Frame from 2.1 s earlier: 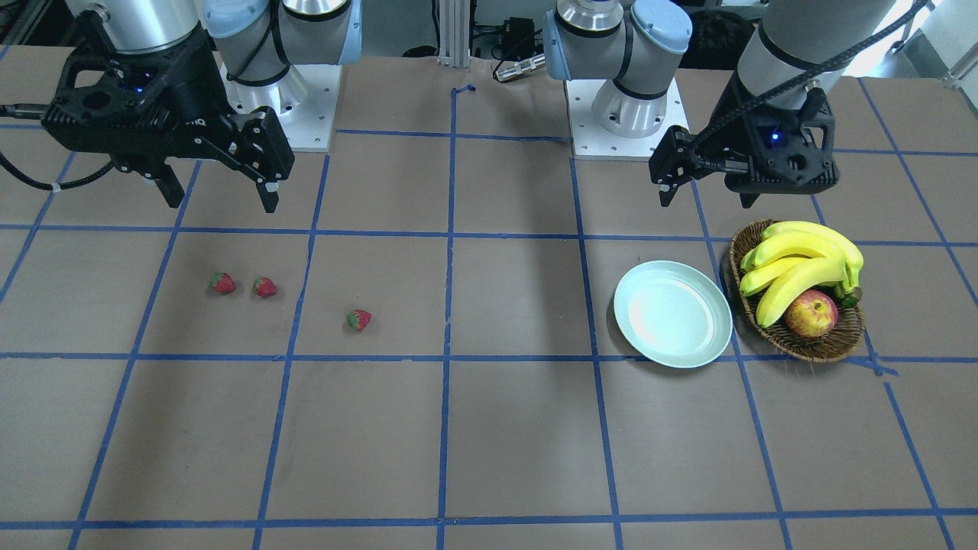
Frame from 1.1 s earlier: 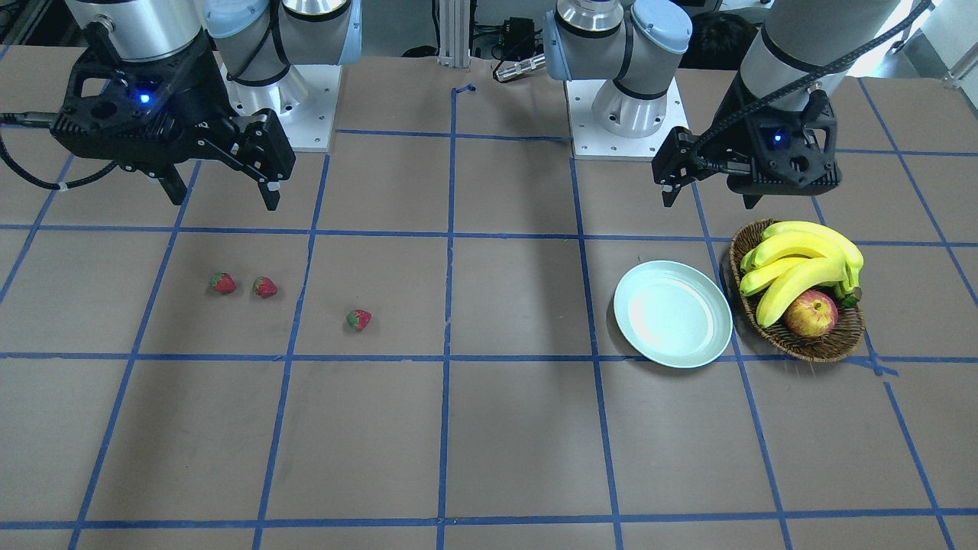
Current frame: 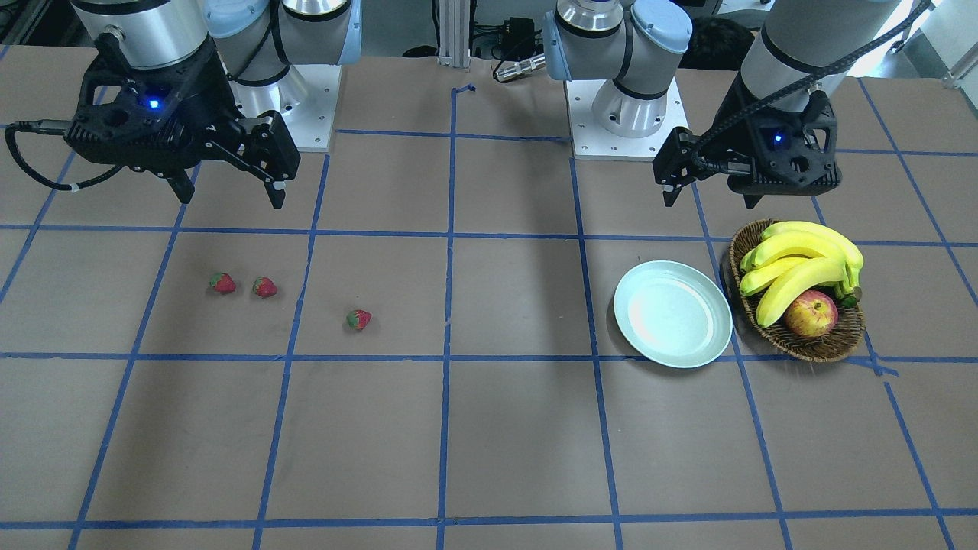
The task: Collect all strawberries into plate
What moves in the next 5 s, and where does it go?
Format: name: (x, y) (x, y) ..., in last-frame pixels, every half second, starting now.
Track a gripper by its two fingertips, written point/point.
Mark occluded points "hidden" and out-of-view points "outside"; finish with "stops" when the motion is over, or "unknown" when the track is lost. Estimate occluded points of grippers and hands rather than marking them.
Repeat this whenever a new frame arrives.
robot's right gripper: (278, 204)/(194, 199) (282, 203)/(198, 198) (305, 241)/(228, 236) (341, 296)/(275, 290) (383, 306)/(329, 302) (385, 306)/(338, 302) (379, 316)/(345, 314) (378, 322)/(345, 319) (375, 325)/(350, 323) (371, 328)/(353, 326) (420, 321)/(402, 318)

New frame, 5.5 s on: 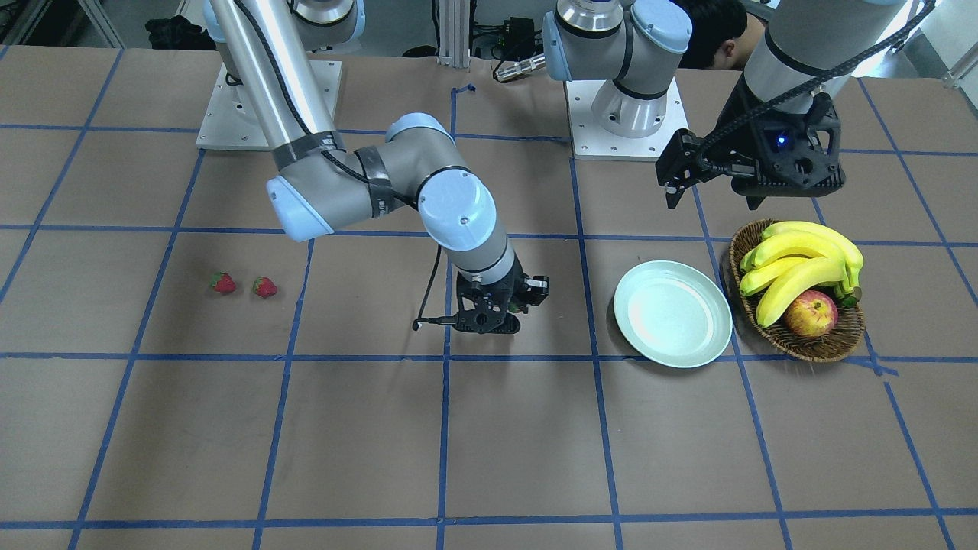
robot's left gripper: (749, 205)/(675, 205) (748, 205)/(674, 205) (748, 206)/(674, 205) (748, 206)/(674, 206) (727, 219)/(658, 220) (649, 273)/(588, 267) (588, 298)/(534, 286) (565, 309)/(515, 293) (557, 316)/(516, 301) (544, 317)/(527, 310) (566, 331)/(548, 325)
robot's right gripper: (524, 308)/(505, 307) (547, 306)/(511, 305) (493, 299)/(435, 297) (362, 295)/(298, 283) (310, 293)/(258, 278) (282, 291)/(236, 282) (288, 291)/(242, 283) (291, 289)/(247, 282) (290, 289)/(251, 283) (287, 289)/(255, 284) (278, 291)/(258, 288)

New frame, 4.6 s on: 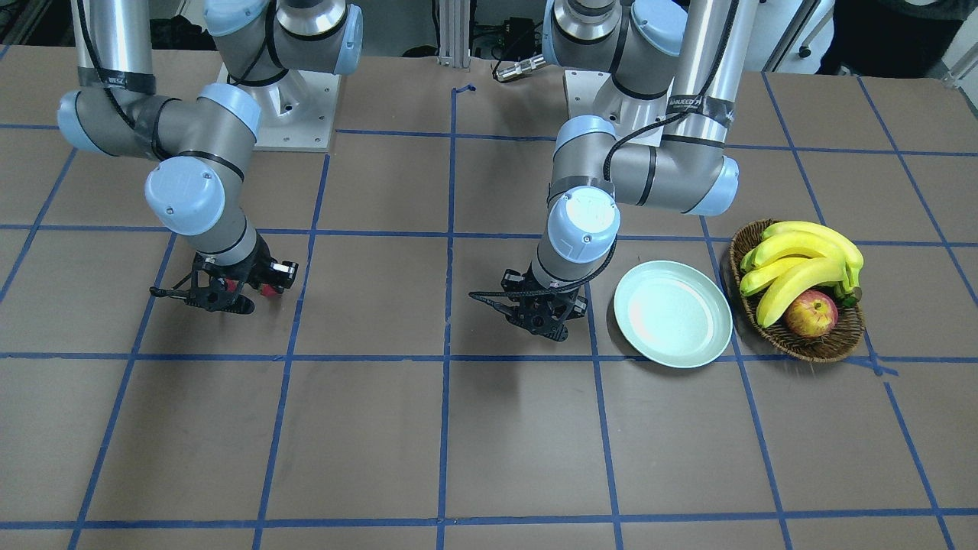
red strawberry: hidden hidden hidden (695, 327) (677, 335) (651, 336) stops
red strawberry: (264, 287) (277, 290) (343, 295) (489, 301) (531, 296) (543, 286) (544, 286) (546, 286) (547, 286) (550, 290) (558, 296)
red strawberry: (222, 283) (222, 283) (222, 283) (222, 283) (222, 283) (222, 283) (222, 283) (222, 283) (222, 283) (222, 283) (240, 294)
robot's left gripper: (544, 318)/(527, 311) (576, 333)/(557, 328) (689, 335)/(669, 332) (707, 322)/(689, 320) (732, 314)/(690, 309) (755, 293)/(692, 283) (727, 280)/(663, 269) (624, 271)/(567, 272) (579, 277)/(529, 280) (573, 286)/(525, 290) (560, 290)/(534, 292)
robot's right gripper: (285, 289)/(257, 284) (278, 292)/(258, 289) (368, 298)/(349, 293) (504, 301)/(484, 297) (531, 297)/(510, 293) (518, 290)/(465, 283) (384, 281)/(326, 275) (273, 287)/(216, 283) (251, 292)/(200, 289) (254, 282)/(211, 279) (239, 282)/(221, 280)

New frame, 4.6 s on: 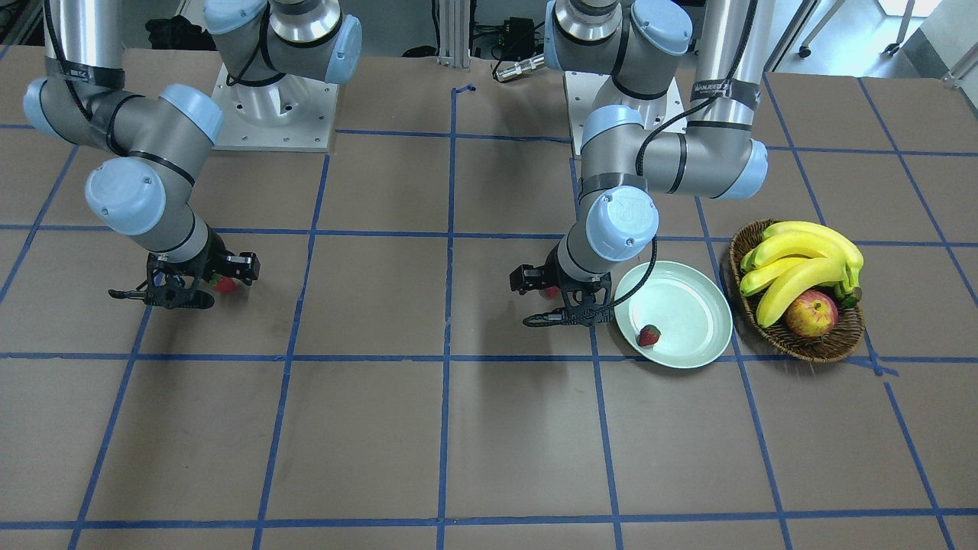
red strawberry: (550, 290) (559, 297) (572, 305) (651, 313) (668, 314) (683, 315) (696, 316) (702, 315) (707, 314) stops
red strawberry: (222, 283) (242, 295) (267, 308) (355, 314) (413, 326) (468, 338) (513, 348) hidden hidden hidden hidden
robot's left gripper: (572, 287)/(525, 291) (556, 291)/(538, 292) (581, 305)/(563, 307) (682, 310)/(663, 311) (707, 311)/(688, 312) (727, 313)/(678, 315) (694, 312)/(638, 310) (632, 322)/(578, 324) (564, 347)/(509, 339) (537, 350)/(486, 335) (532, 351)/(487, 337)
robot's right gripper: (252, 281)/(213, 279) (238, 283)/(220, 281) (283, 303)/(263, 300) (401, 312)/(383, 309) (500, 310)/(481, 308) (526, 302)/(490, 299) (501, 289)/(444, 284) (379, 275)/(313, 262) (305, 207)/(230, 188) (295, 190)/(215, 172) (290, 189)/(209, 171)

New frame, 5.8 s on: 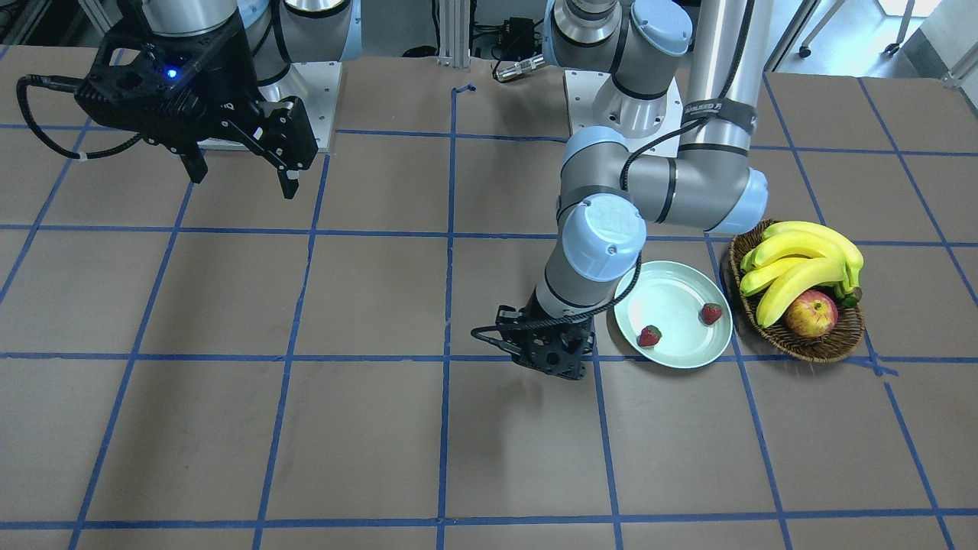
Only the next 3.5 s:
red strawberry: hidden (663, 338) hidden hidden hidden (706, 328) stops
robot's left gripper: (539, 359)/(519, 353) (685, 342)/(662, 340) (722, 323)/(702, 323) (722, 320)/(690, 319) (754, 321)/(694, 319) (757, 300)/(685, 299) (749, 256)/(673, 257) (729, 232)/(654, 229)

